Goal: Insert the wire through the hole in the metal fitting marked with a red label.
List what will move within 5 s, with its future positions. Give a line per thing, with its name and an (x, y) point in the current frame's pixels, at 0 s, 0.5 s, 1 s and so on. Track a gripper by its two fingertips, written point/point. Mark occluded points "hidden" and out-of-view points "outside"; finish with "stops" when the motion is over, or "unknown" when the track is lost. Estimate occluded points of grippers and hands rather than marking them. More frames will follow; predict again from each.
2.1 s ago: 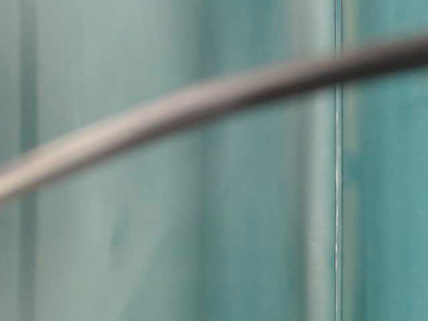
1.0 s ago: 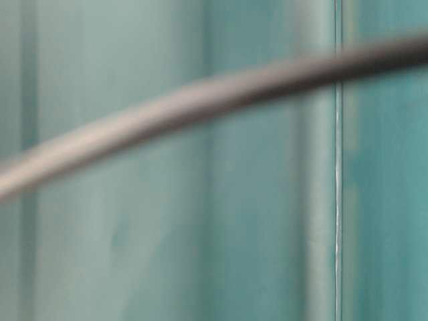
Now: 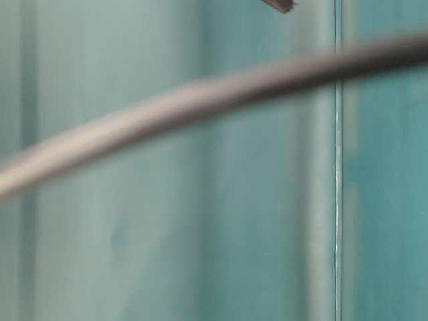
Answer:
right gripper: (287, 9)/(299, 0) (333, 16)/(348, 0) (377, 35)/(402, 14) (417, 54)/(427, 35) outside outside outside outside outside outside (377, 50)/(385, 42)

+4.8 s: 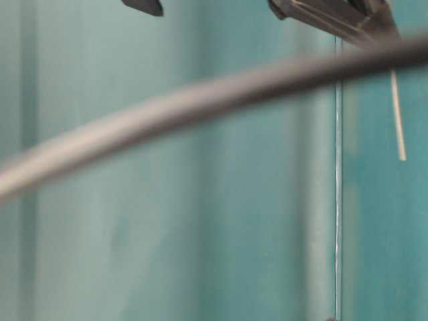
thin white wire: (395, 88) (356, 87) (340, 82) (398, 85) hidden hidden hidden hidden hidden hidden hidden
right gripper: (392, 56)/(399, 48) (352, 40)/(361, 31) (340, 23)/(350, 17) (396, 21)/(405, 15) outside outside outside outside outside outside outside
left gripper: (330, 319)/(336, 320) (320, 318)/(328, 320) outside outside outside outside outside outside outside outside outside

